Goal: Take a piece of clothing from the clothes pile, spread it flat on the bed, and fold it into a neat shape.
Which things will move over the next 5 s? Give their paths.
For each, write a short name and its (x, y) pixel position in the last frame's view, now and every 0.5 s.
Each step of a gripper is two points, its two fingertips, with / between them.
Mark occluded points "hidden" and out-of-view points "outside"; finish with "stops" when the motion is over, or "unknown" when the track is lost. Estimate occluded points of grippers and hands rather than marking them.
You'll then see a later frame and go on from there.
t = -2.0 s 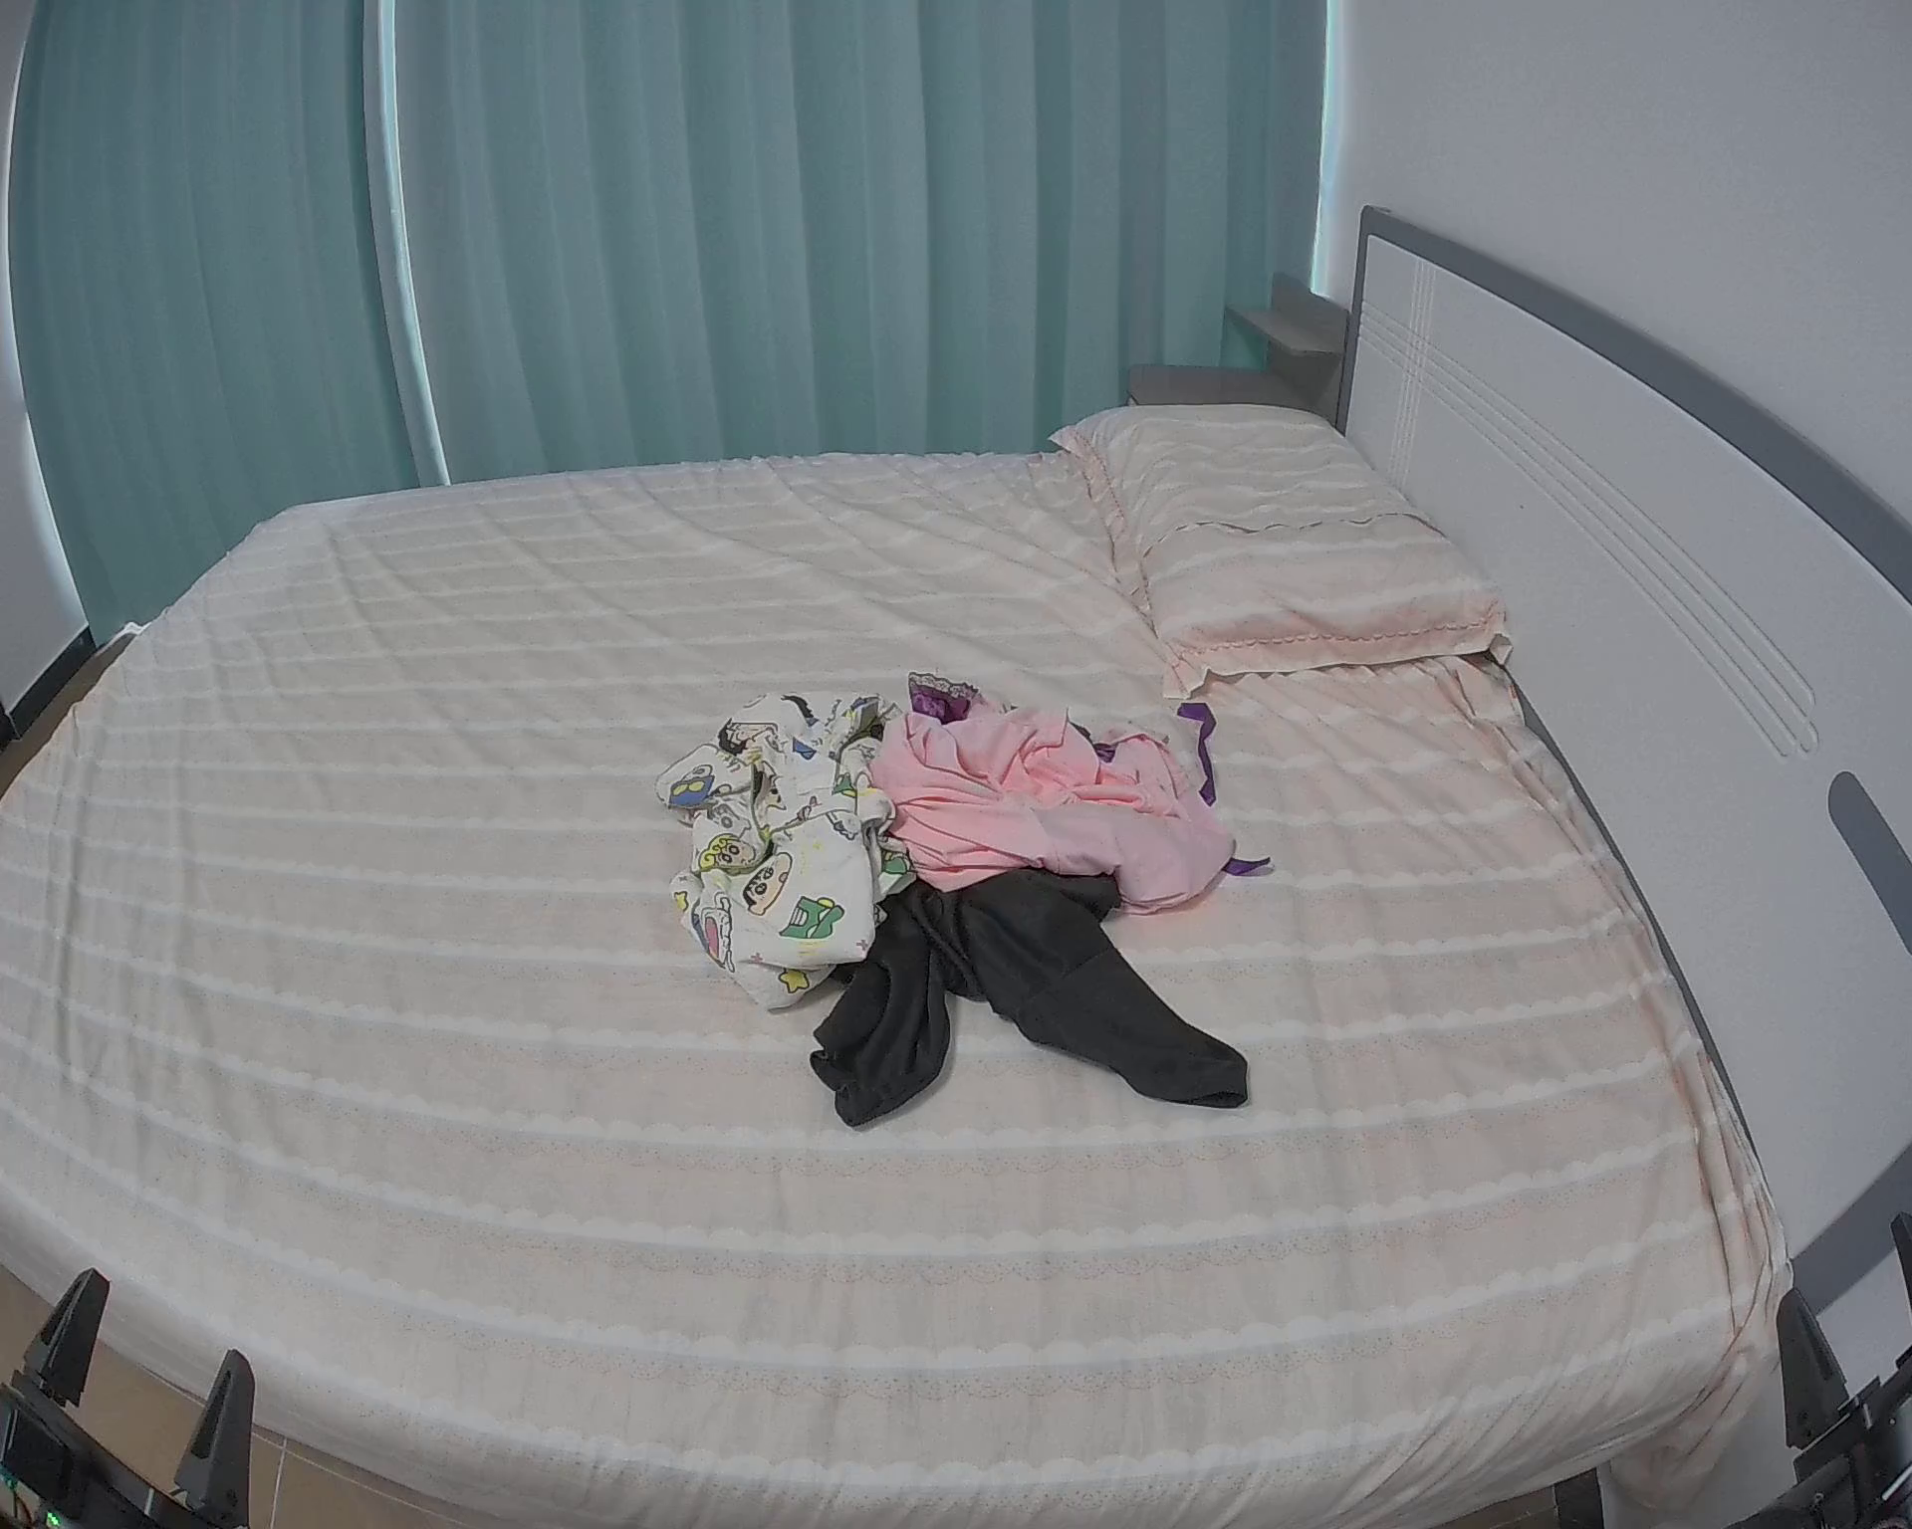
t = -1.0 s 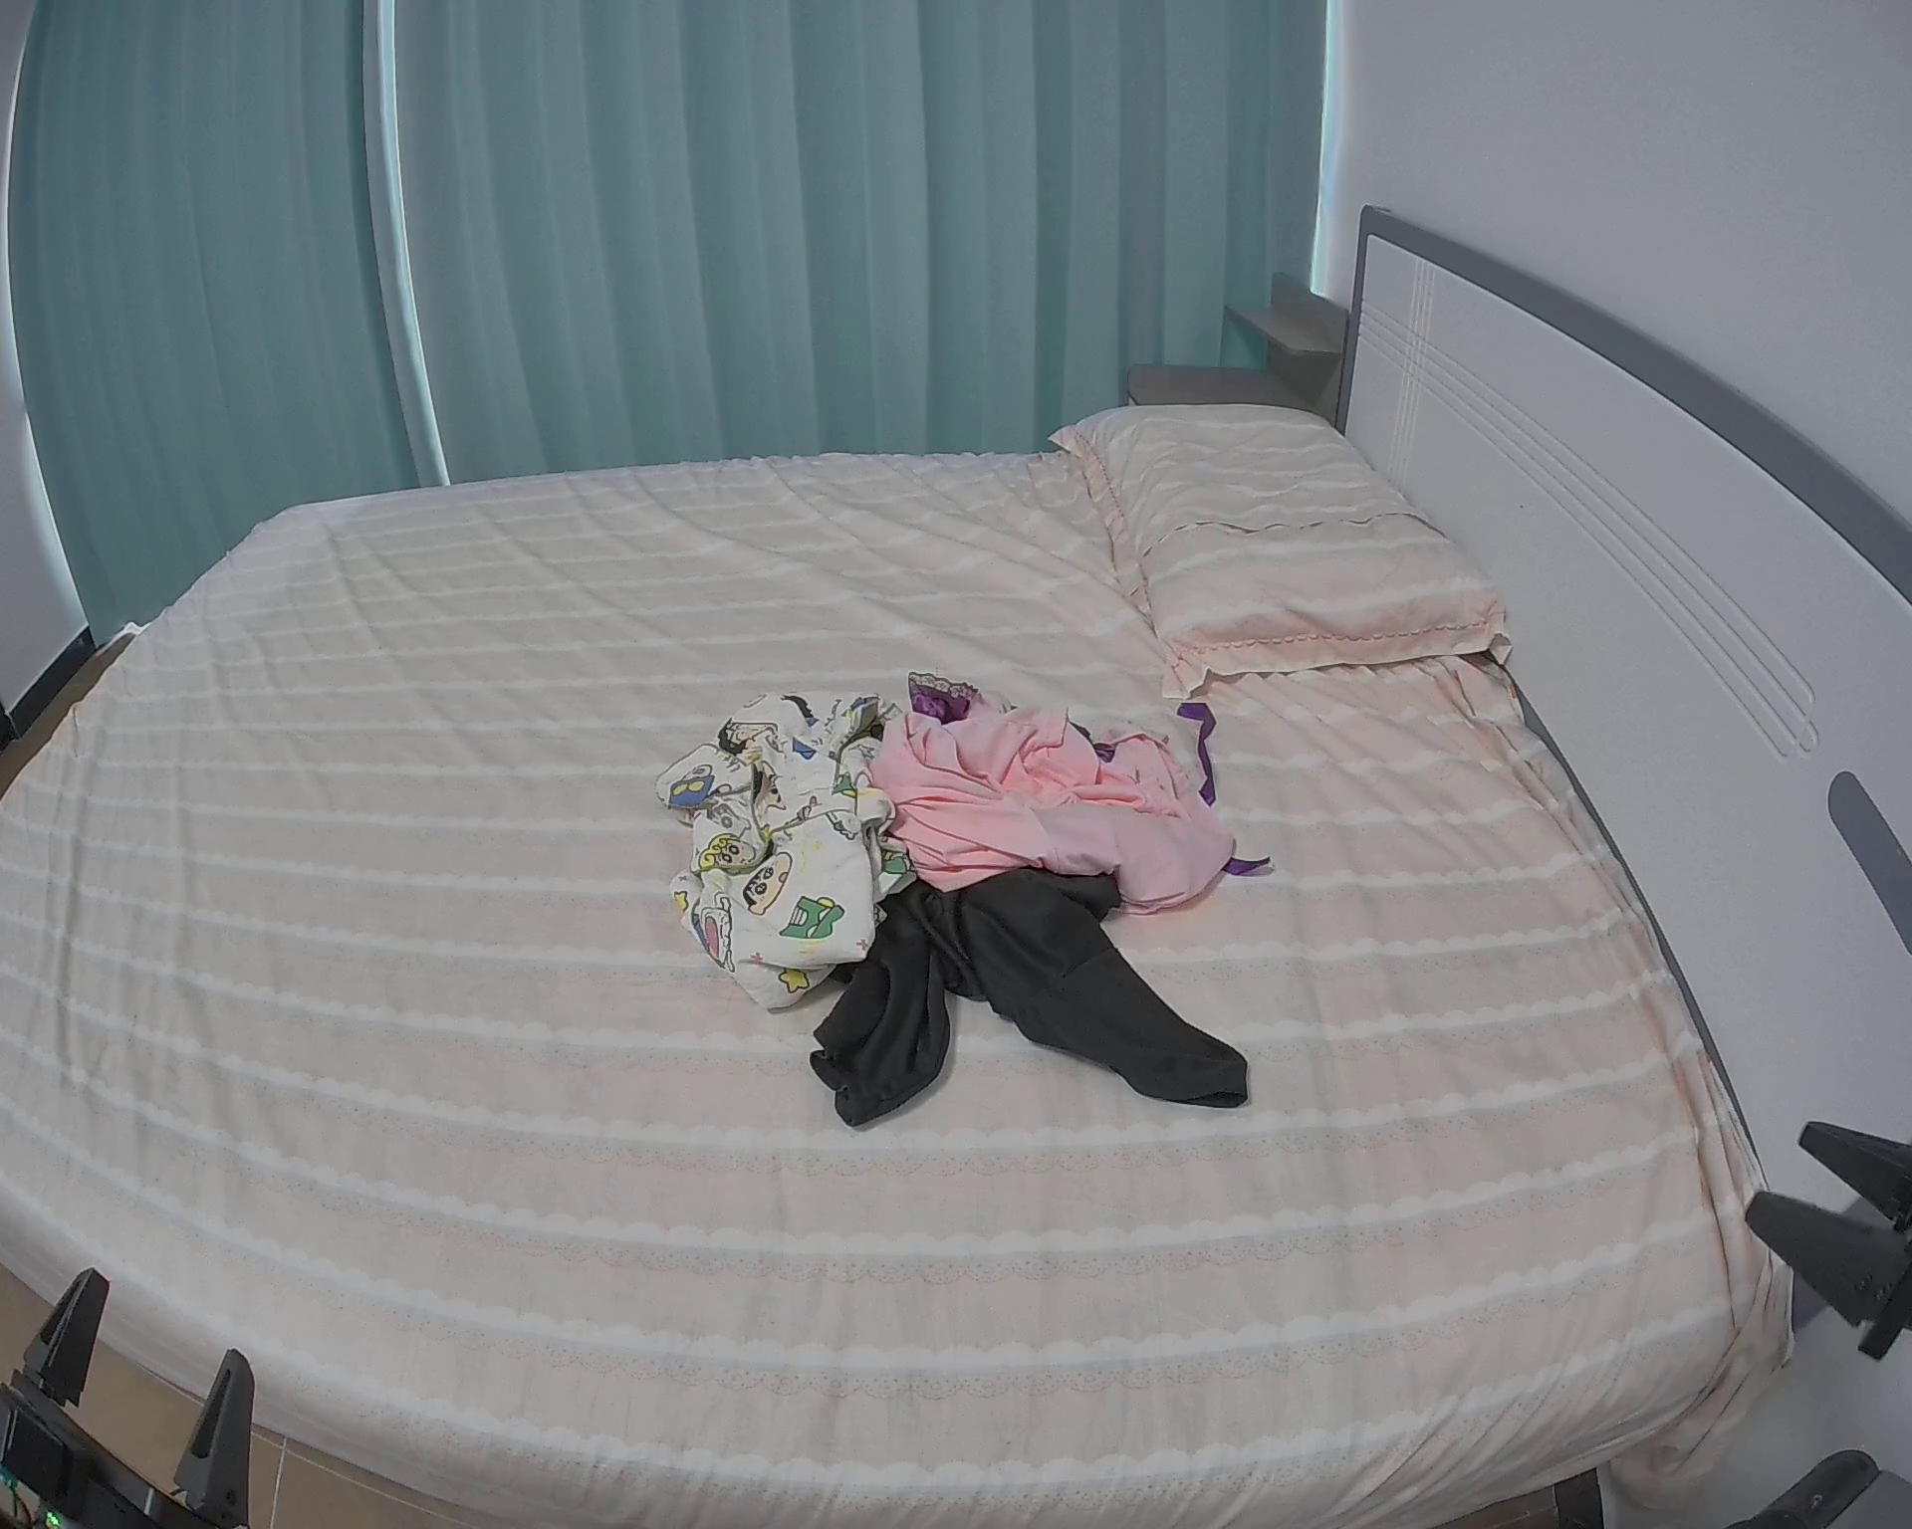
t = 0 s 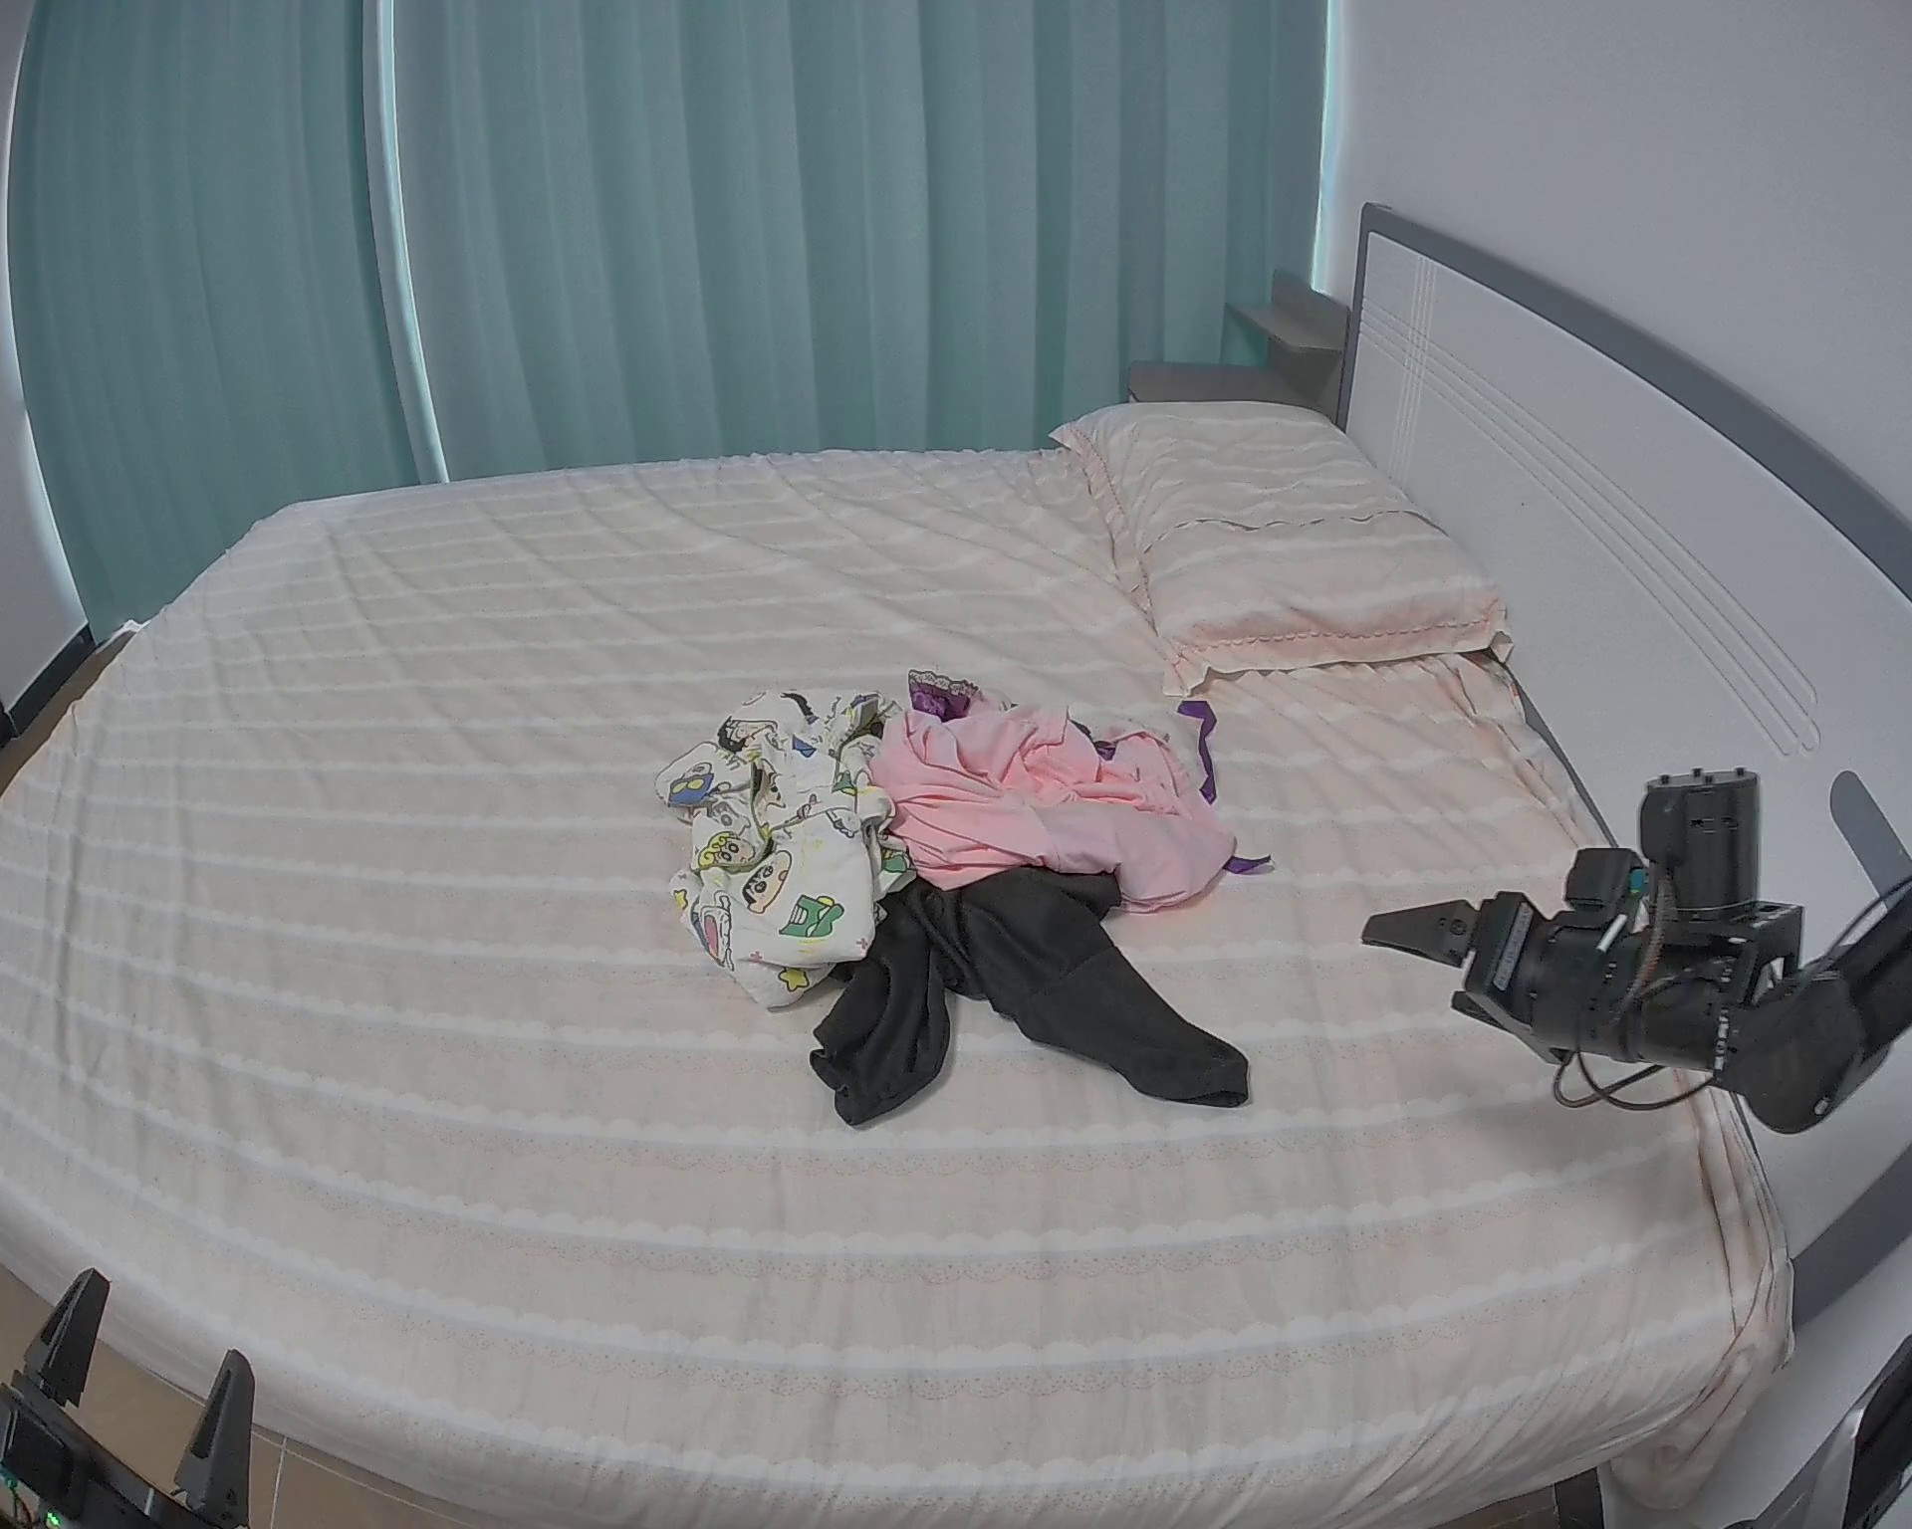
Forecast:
black T-shirt: (1001, 968) (1001, 968) (1001, 968) (1002, 969) (1009, 975) (1022, 984) (1035, 993) (1046, 1000) stops
robot's left gripper: (99, 1276)/(235, 1353) (99, 1276)/(235, 1353) (99, 1276)/(235, 1353) (99, 1276)/(235, 1353) (99, 1276)/(235, 1353) (98, 1274)/(238, 1356) (64, 1252)/(184, 1314) (174, 1165)/(299, 1243) (422, 1126)/(557, 1156) (655, 1083)/(802, 1065) (796, 1065)/(928, 1030)
robot's right gripper: (1369, 931)/(1455, 1000) (1209, 976)/(1310, 1034) (1150, 1026)/(1257, 1071) (1113, 1035)/(1214, 1065) (1179, 1072)/(1187, 1074) (1232, 1099)/(1239, 1101) (1245, 1092)/(1252, 1094) (1234, 1086)/(1240, 1089) (1231, 1089)/(1238, 1092) (1241, 1095)/(1248, 1097) (1255, 1116)/(1262, 1119)

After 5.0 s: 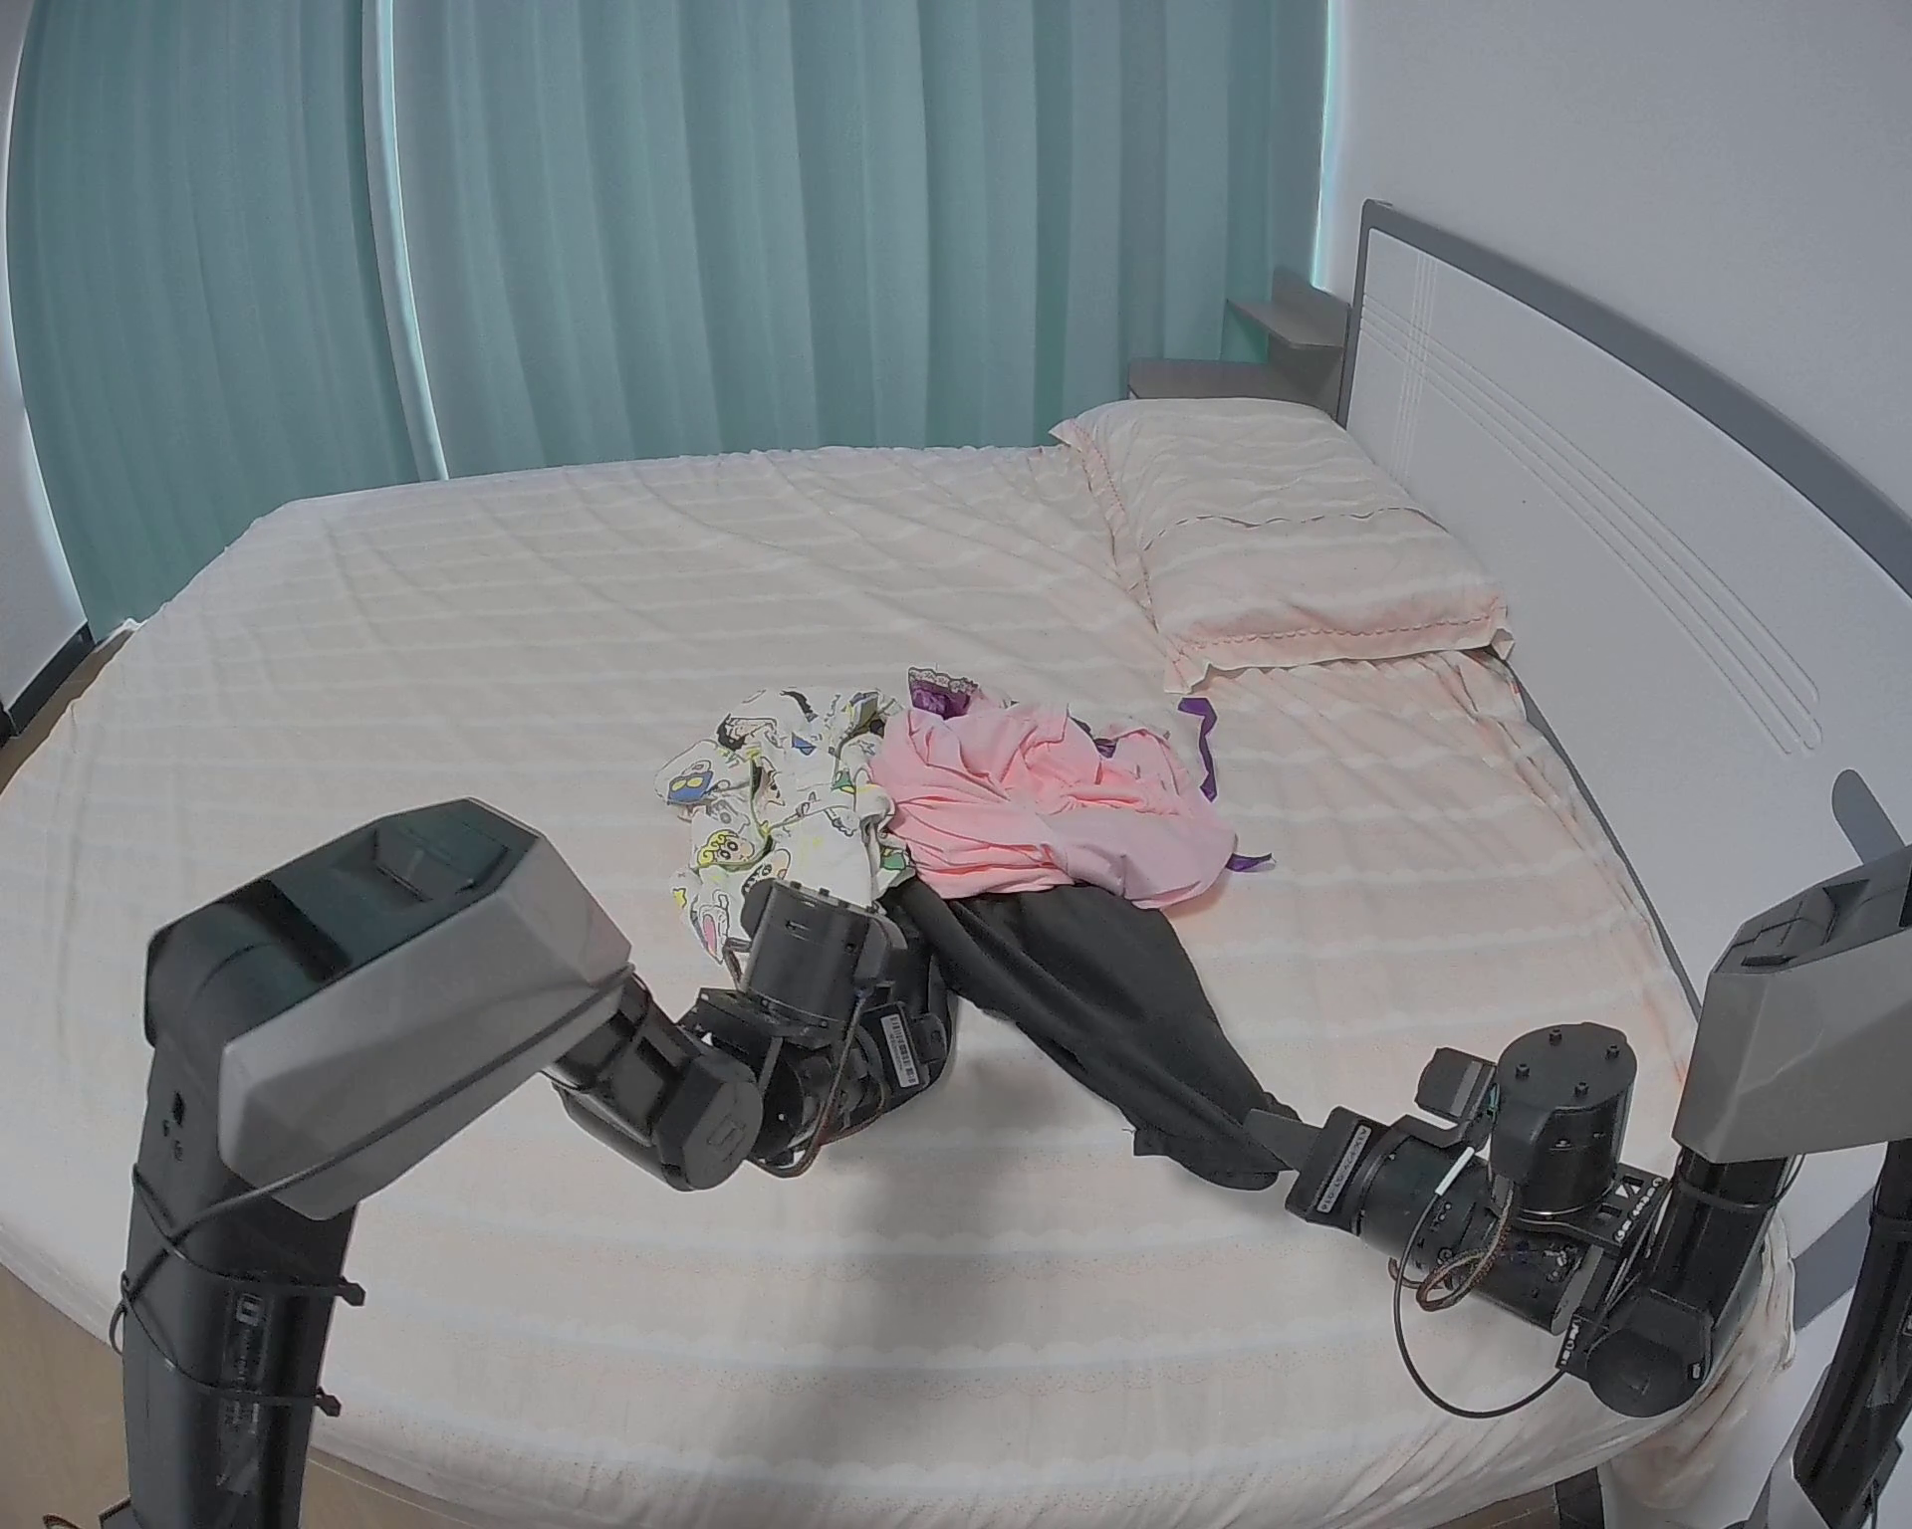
black T-shirt: (1055, 1012) (1052, 1015) (1030, 989) (983, 921) (936, 1006) (926, 1083) (926, 1117) (914, 1097) (907, 1084) stops
robot's left gripper: (796, 1065)/(928, 1030) (821, 1069)/(921, 1038) (844, 990)/(853, 986) (749, 687)/(760, 679) (631, 803)/(640, 794) (713, 956)/(722, 949) (689, 1025)/(698, 1019) (638, 1030)/(646, 1023) (624, 1053)/(632, 1046) (614, 1060)/(623, 1054) (598, 1024)/(606, 1018)
robot's right gripper: (1255, 1116)/(1262, 1119) (1248, 1126)/(1254, 1128) (1218, 1105)/(1225, 1107) (1225, 675)/(1230, 680) (1237, 746)/(1240, 752) (1148, 955)/(1154, 959) (1119, 1036)/(1125, 1040) (1113, 1045)/(1119, 1049) (1110, 1047)/(1116, 1051) (1128, 1042)/(1134, 1045) (1176, 981)/(1181, 985)

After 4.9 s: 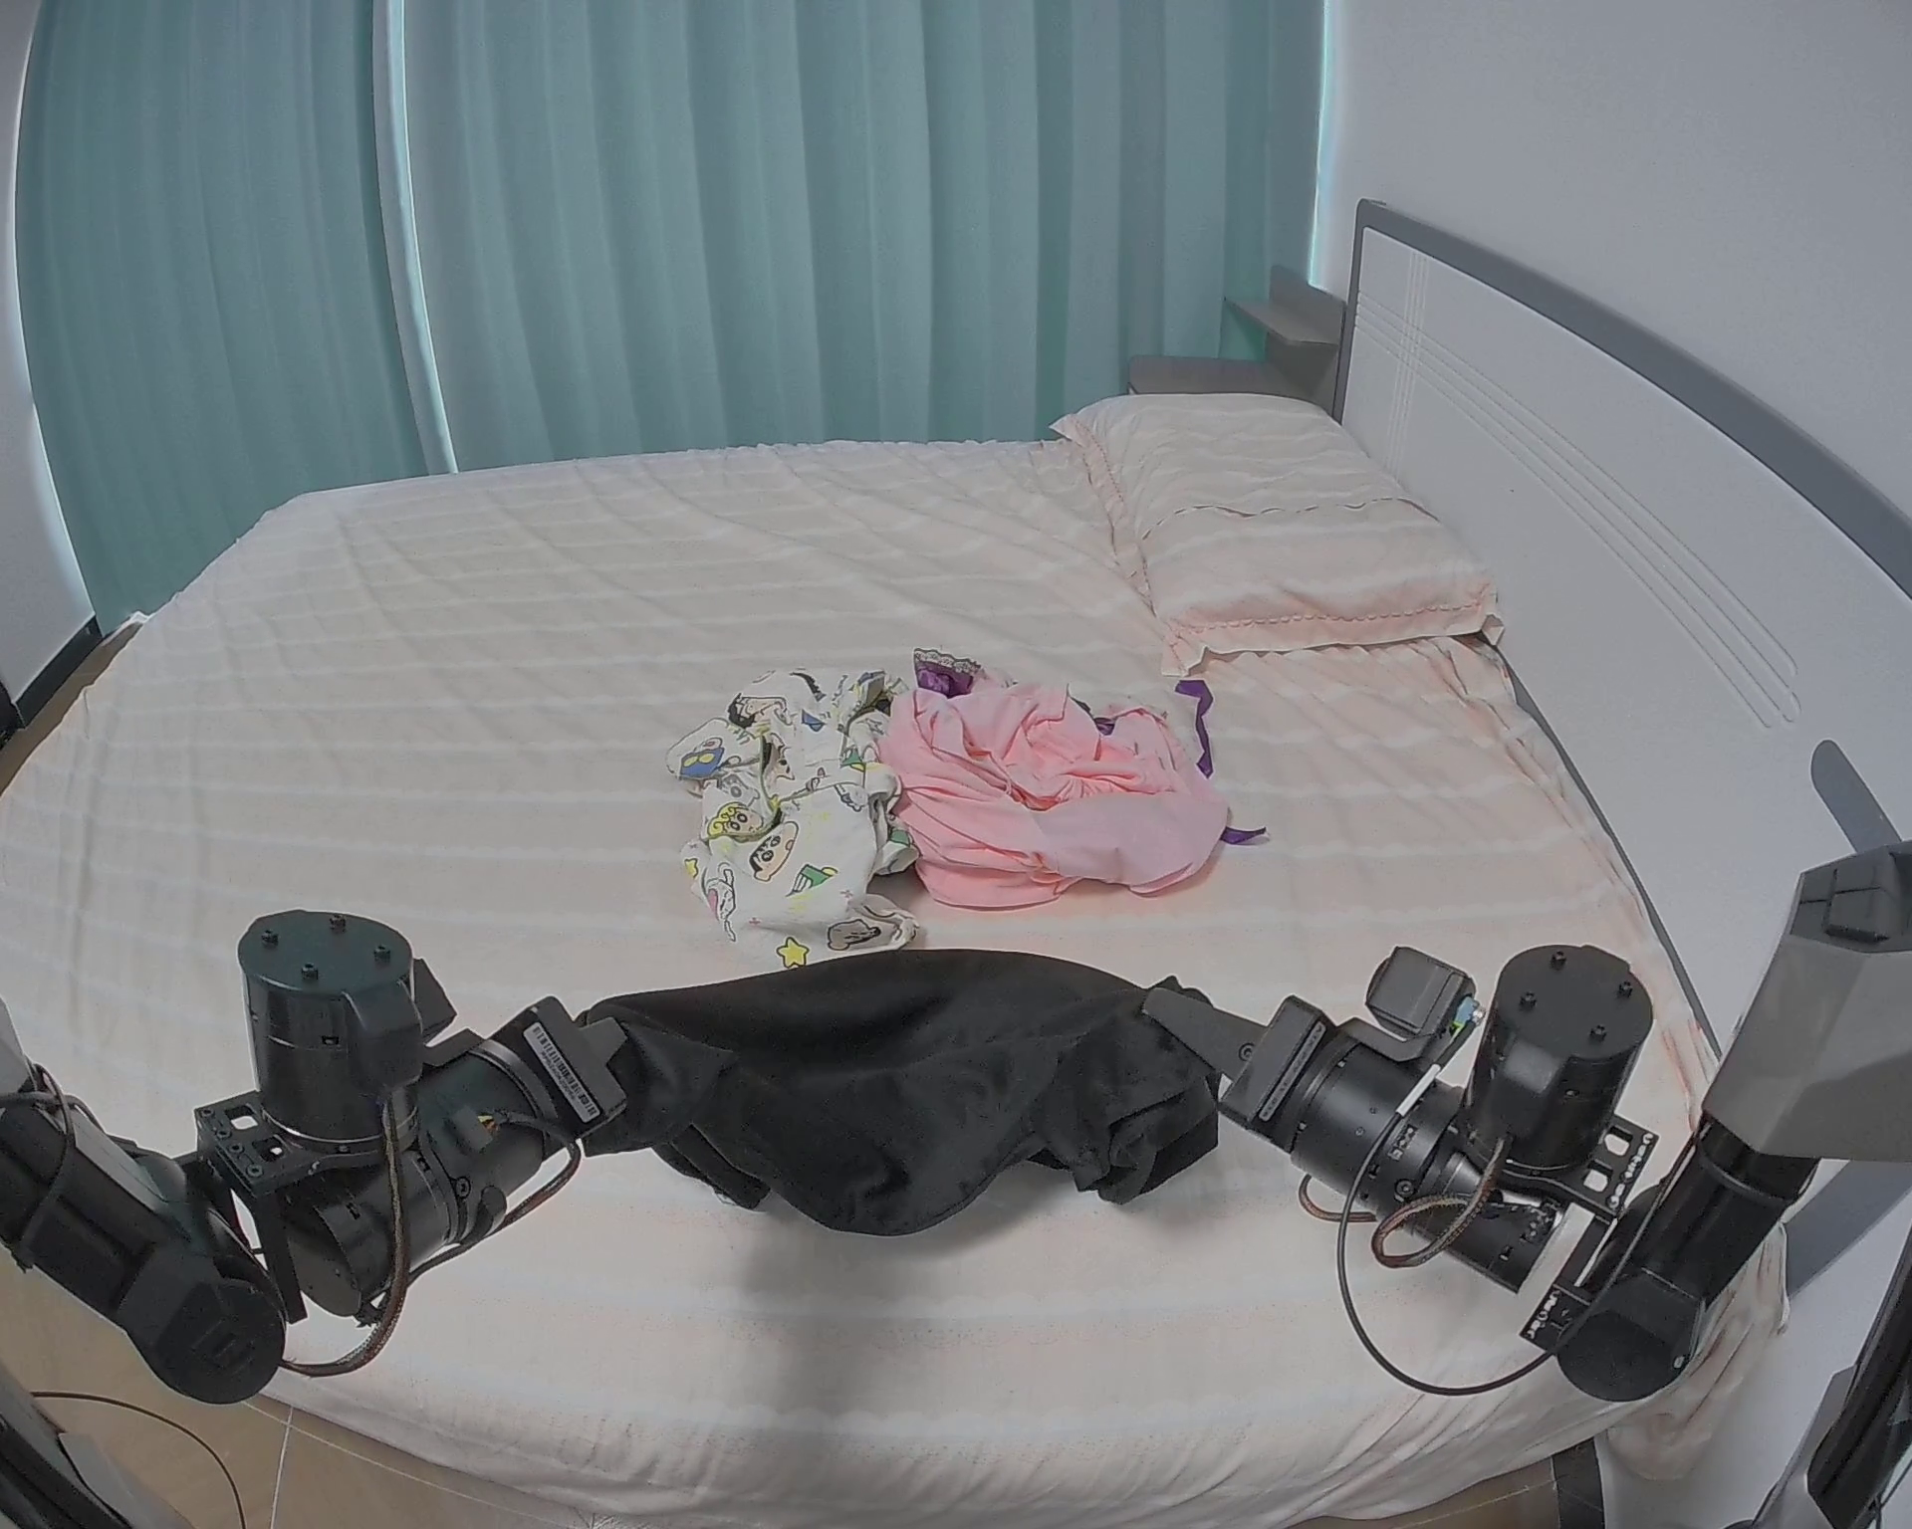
black T-shirt: (899, 1078) (920, 1076) (940, 1081) (944, 1098) (941, 1107) (953, 1116) (966, 1125) (979, 1134) (1031, 1170) (1079, 1064) (1056, 1019)
robot's left gripper: (605, 1039)/(613, 1033) (584, 1008)/(592, 1001) (567, 1000)/(574, 993) (565, 1010)/(573, 1003) (565, 1011)/(573, 1004) (565, 1019)/(573, 1012) (568, 1027)/(575, 1020) (584, 1059)/(591, 1052) (518, 1070)/(524, 1063) (379, 922)/(382, 913) (458, 827)/(464, 817)
robot's right gripper: (1160, 998)/(1165, 1002) (1189, 971)/(1193, 976) (1208, 943)/(1213, 948) (1205, 950)/(1210, 955) (1206, 945)/(1211, 950) (1200, 944)/(1205, 948) (1237, 919)/(1242, 924) (1280, 988)/(1284, 993) (1475, 972)/(1473, 975) (1793, 481)/(1782, 496) (1436, 355)/(1437, 367)

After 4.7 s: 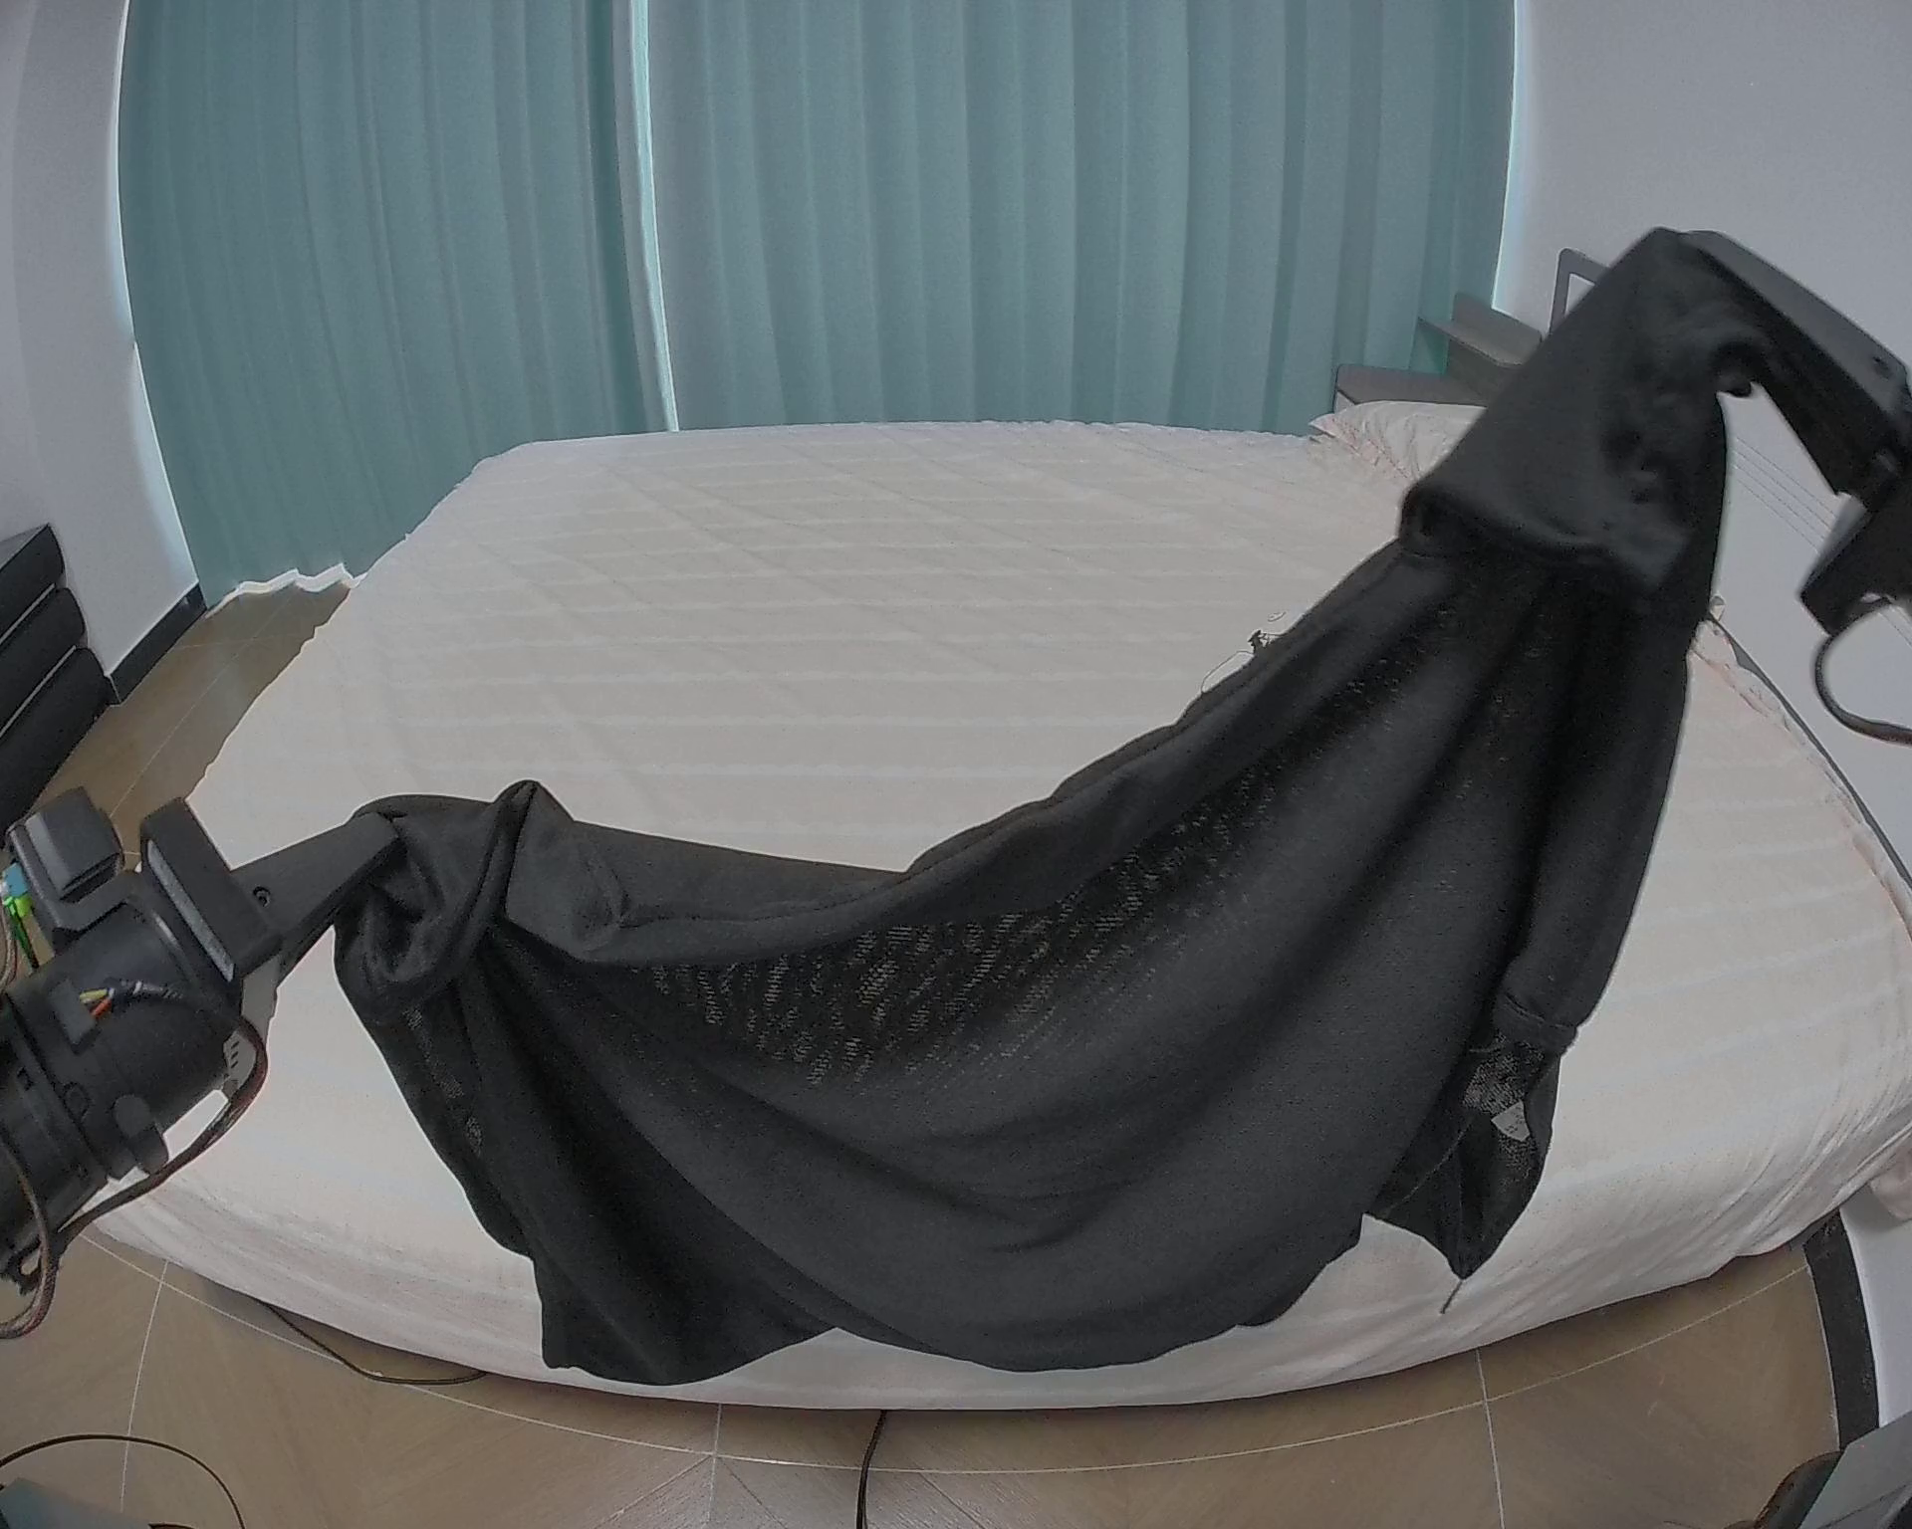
black T-shirt: (1099, 991) (1017, 1044) (970, 1108) (972, 1178) (966, 1228) (962, 1257) (962, 1257) (962, 1257) (962, 1257) (979, 1242) (994, 1232)
robot's left gripper: (382, 843)/(386, 832) (519, 851)/(526, 842) (595, 855)/(602, 847) (618, 923)/(624, 916) (638, 956)/(656, 933) (552, 983)/(623, 876) (513, 1069)/(583, 955) (511, 1139)/(574, 1019) (511, 1139)/(573, 1018) (513, 1140)/(573, 1019) (522, 1151)/(583, 1031)
robot's right gripper: (1680, 236)/(1676, 252) (1345, 455)/(1347, 465) (1289, 587)/(1292, 594) (1253, 681)/(1256, 688) (1225, 730)/(1247, 766) (1234, 785)/(1312, 857) (1223, 890)/(1315, 946) (1115, 1059)/(1238, 1068) (1178, 1066)/(1187, 1067) (1286, 1001)/(1292, 1003) (1387, 989)/(1392, 993)

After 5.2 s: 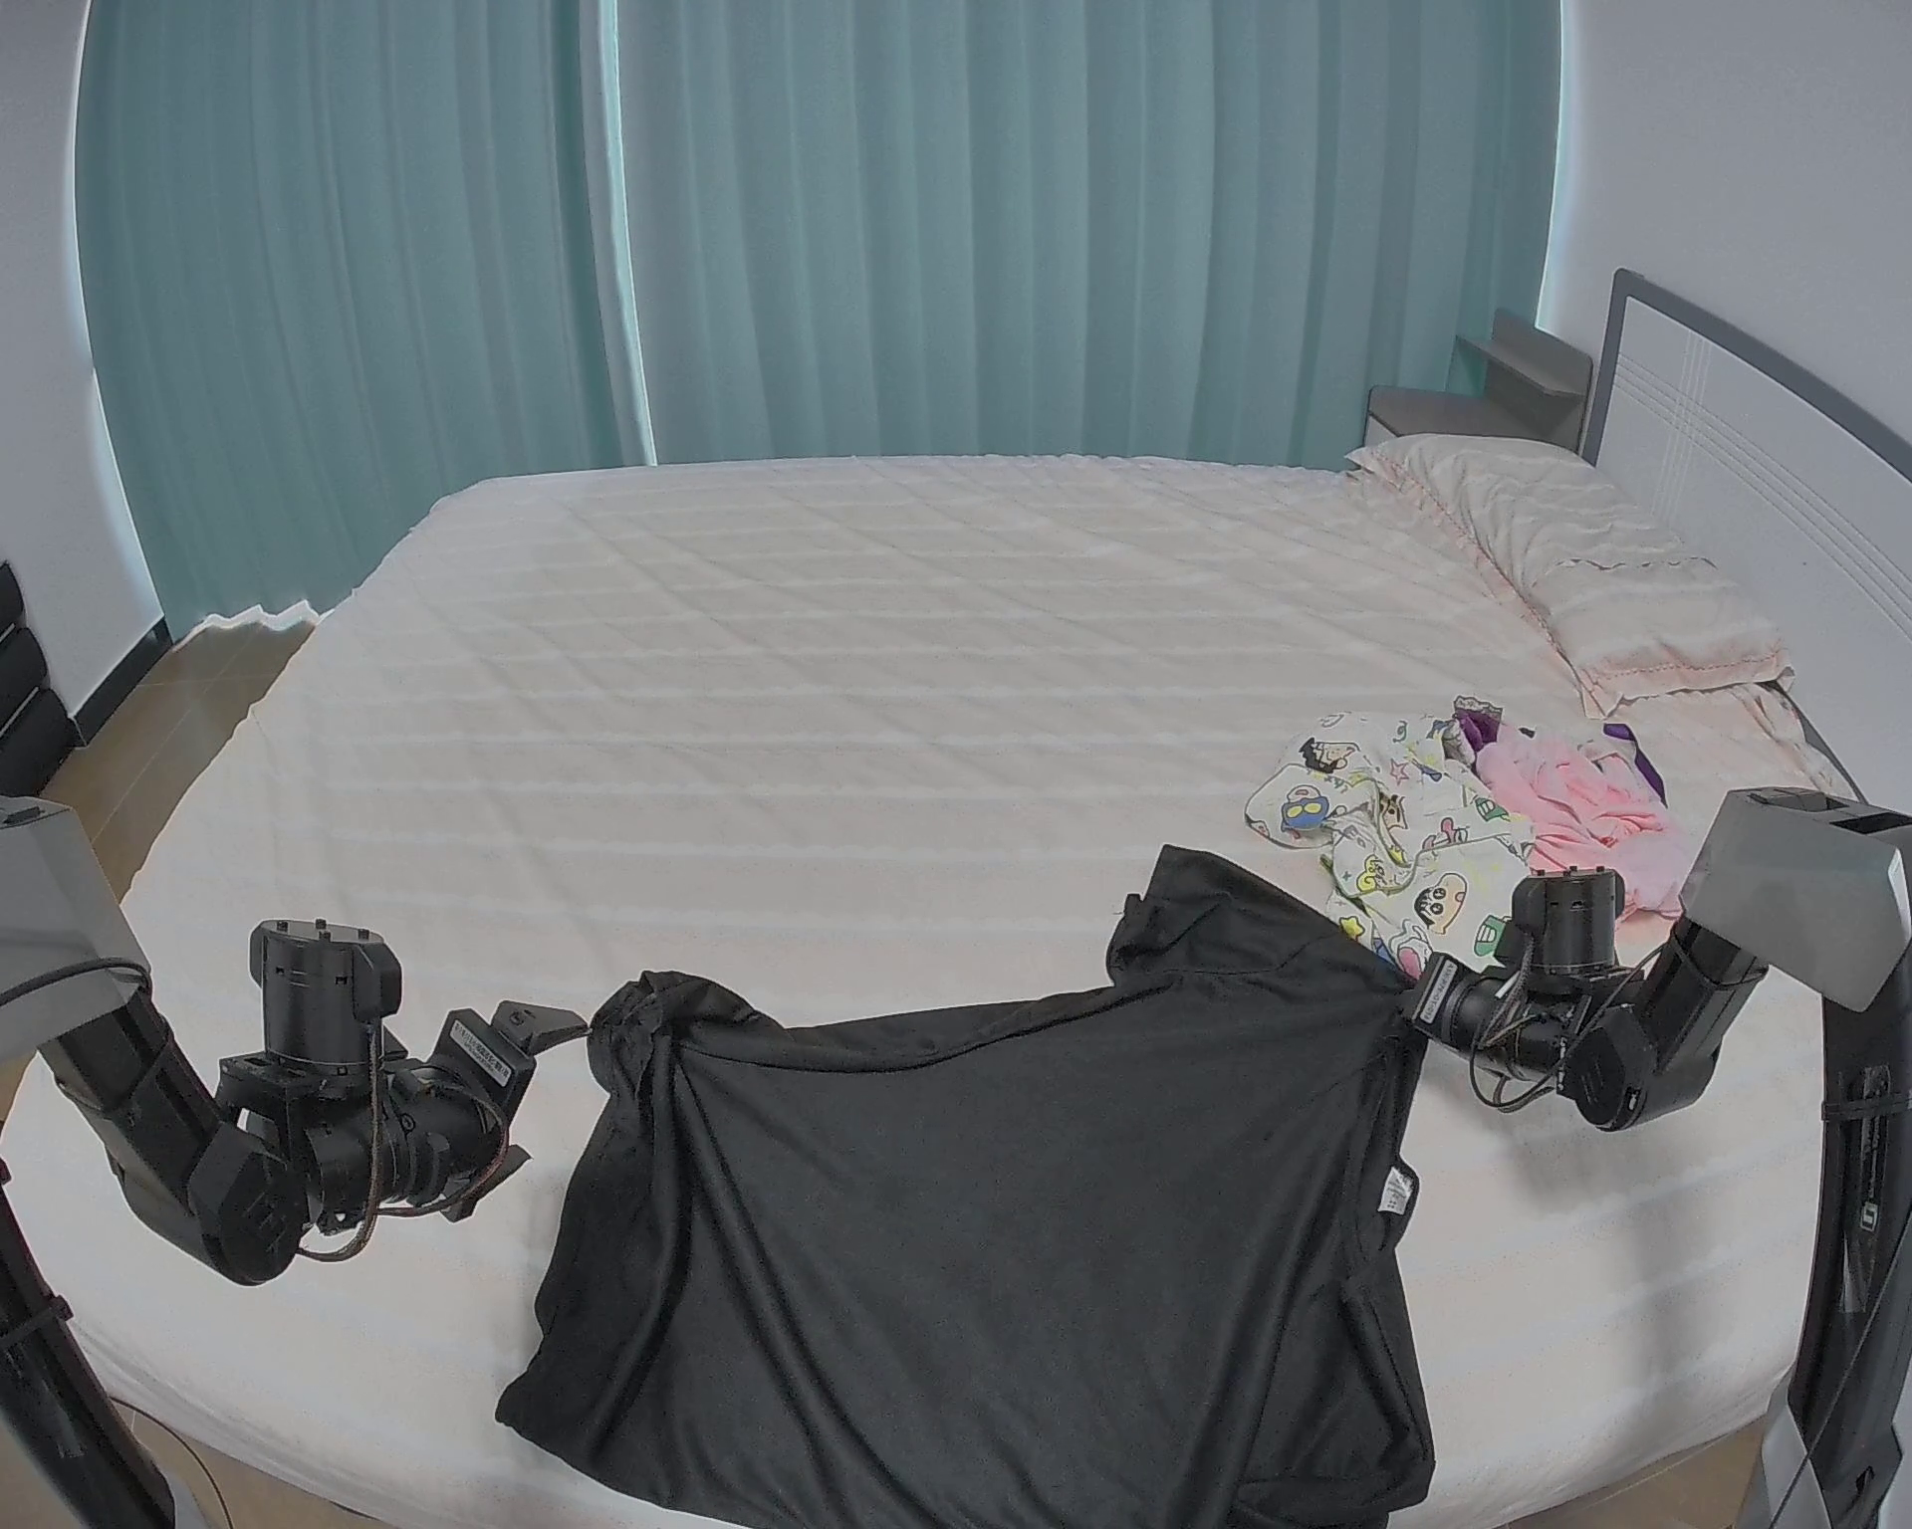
black T-shirt: (998, 1230) (1000, 1228) (1001, 1227) (1001, 1227) (996, 1224) (985, 1216) (973, 1208) (971, 1200) (971, 1192) (971, 1184) (977, 1160)
robot's left gripper: (522, 1150)/(581, 1028) (524, 1150)/(582, 1028) (567, 1026)/(635, 912) (595, 1012)/(694, 941) (637, 989)/(648, 982) (559, 887)/(564, 883) (517, 909)/(597, 846) (522, 936)/(609, 863) (505, 1006)/(594, 928) (511, 1228)/(600, 1138) (510, 1299)/(606, 1220)
robot's right gripper: (1411, 998)/(1415, 1001) (1400, 999)/(1473, 1050) (1442, 991)/(1506, 1067) (1443, 1034)/(1504, 1108) (1432, 1049)/(1495, 1121) (1429, 1052)/(1492, 1123) (1428, 1057)/(1491, 1129) (1416, 1080)/(1482, 1148) (1406, 1101)/(1474, 1167) (1399, 1122)/(1470, 1185) (1385, 1138)/(1458, 1198)

